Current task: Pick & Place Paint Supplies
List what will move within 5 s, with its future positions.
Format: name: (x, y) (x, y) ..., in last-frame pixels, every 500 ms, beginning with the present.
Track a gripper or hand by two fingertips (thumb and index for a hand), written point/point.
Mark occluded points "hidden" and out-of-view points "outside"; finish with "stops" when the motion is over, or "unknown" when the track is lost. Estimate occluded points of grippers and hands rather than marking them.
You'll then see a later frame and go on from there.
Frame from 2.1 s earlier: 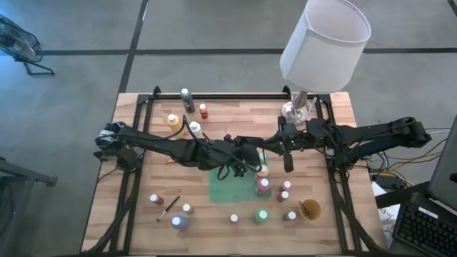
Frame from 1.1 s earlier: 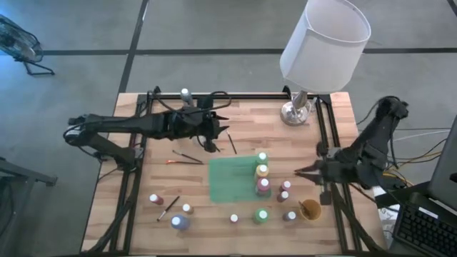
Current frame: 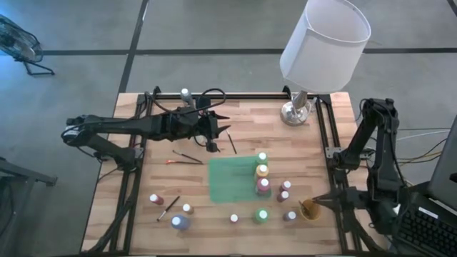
human hand: outside outside outside outside outside outside outside (212, 255)/(183, 251) (215, 254)/(187, 249) (218, 254)/(192, 248) (219, 253)/(192, 247)
robot's left gripper: (229, 117)/(230, 125) (229, 118)/(230, 125) (229, 117)/(231, 124) (230, 117)/(231, 124) (229, 116)/(231, 123) (218, 105)/(220, 112) (218, 106)/(217, 111) (221, 112)/(218, 116) (225, 121)/(222, 125) (226, 124)/(223, 127) (227, 126)/(224, 129)
robot's right gripper: (313, 200)/(313, 200) (309, 200)/(309, 200) (306, 197)/(306, 196) (306, 199)/(306, 196) (309, 197)/(308, 186) (309, 164)/(309, 155) (310, 143)/(312, 134) stops

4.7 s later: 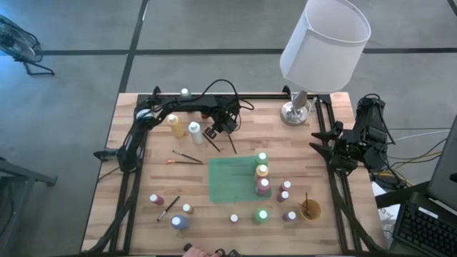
human hand: (219, 253)/(193, 248) (218, 253)/(191, 247) (216, 253)/(190, 246) (213, 254)/(188, 248) (211, 255)/(186, 250) (210, 256)/(186, 251) stops
robot's right gripper: (309, 144)/(311, 135) (309, 144)/(311, 135) (309, 144)/(311, 135) (309, 144)/(311, 135) (309, 144)/(311, 136) (308, 147)/(310, 138) (302, 159)/(304, 150) (286, 158)/(287, 148) (265, 142)/(266, 133) (246, 136)/(249, 126) (238, 135)/(242, 126)

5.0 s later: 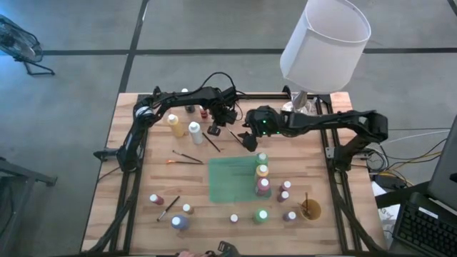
robot's right gripper: (238, 135)/(242, 126) (236, 132)/(240, 125) (234, 135)/(239, 128) (233, 139)/(237, 132) (232, 143)/(236, 136) (233, 143)/(236, 136) (234, 137)/(238, 130) (234, 136)/(239, 130) (229, 139)/(234, 132) (234, 133)/(234, 133) (234, 133)/(234, 133)

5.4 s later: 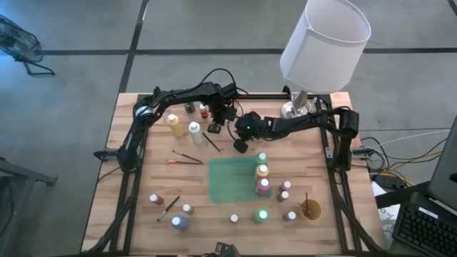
thin dark paintbrush: (241, 132) (242, 132) (242, 132) (242, 132) (242, 131) (243, 129) (244, 126) (247, 119) (251, 111) (254, 116) (257, 129)
robot's left gripper: (222, 124)/(222, 124) (222, 123)/(222, 124) (227, 121)/(224, 129) (230, 122)/(227, 130) (231, 124)/(228, 131) (231, 128)/(231, 129) (231, 128)/(231, 129) (229, 124)/(229, 124) (232, 106)/(232, 106) (244, 120)/(244, 120) (250, 138)/(250, 138)
robot's right gripper: (236, 131)/(236, 131) (238, 132)/(238, 131) (238, 132)/(238, 131) (238, 131)/(238, 131) (236, 128)/(236, 128) (234, 126)/(234, 125) (235, 123)/(235, 122) (255, 134)/(258, 127) (273, 129)/(277, 121) (281, 128)/(283, 122) (278, 141)/(278, 133)

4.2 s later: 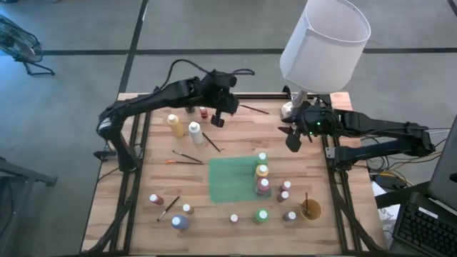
thin dark paintbrush: (252, 109) (255, 122) (259, 135) (262, 148) (262, 148) (262, 148) (261, 148) (263, 151) (276, 167) (287, 183) (314, 212)
robot's left gripper: (238, 103)/(238, 104) (245, 128)/(245, 128) (255, 136)/(255, 136) (256, 137)/(256, 137) (256, 137)/(256, 137) (256, 137)/(256, 137) (256, 137)/(256, 137) (251, 128)/(249, 128) (242, 130)/(242, 137) (238, 127)/(237, 135) (238, 125)/(238, 132)
robot's right gripper: (278, 128)/(281, 121) (280, 134)/(281, 128) (275, 144)/(275, 136) (266, 147)/(265, 138) (258, 150)/(257, 139) (253, 146)/(251, 139) (250, 143)/(250, 143) (257, 148)/(256, 148) (274, 166)/(274, 165) (283, 182)/(283, 182) (315, 214)/(314, 214)

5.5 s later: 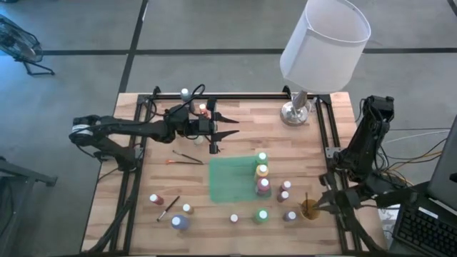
robot's left gripper: (239, 122)/(239, 130) (239, 121)/(239, 129) (239, 119)/(240, 127) (239, 119)/(240, 127) (239, 119)/(240, 127) (240, 119)/(240, 127) (240, 119)/(240, 127) (240, 123)/(240, 131) (237, 125)/(236, 133) (216, 116)/(218, 123) (201, 105)/(204, 111)
robot's right gripper: (313, 209)/(313, 209) (308, 210)/(308, 210) (303, 211)/(302, 211) (303, 213)/(302, 209) (306, 207)/(304, 197) (307, 193)/(306, 185) (285, 171)/(285, 171) (280, 143)/(280, 143) (286, 135)/(286, 134) (284, 131)/(284, 131) (282, 132)/(282, 132)

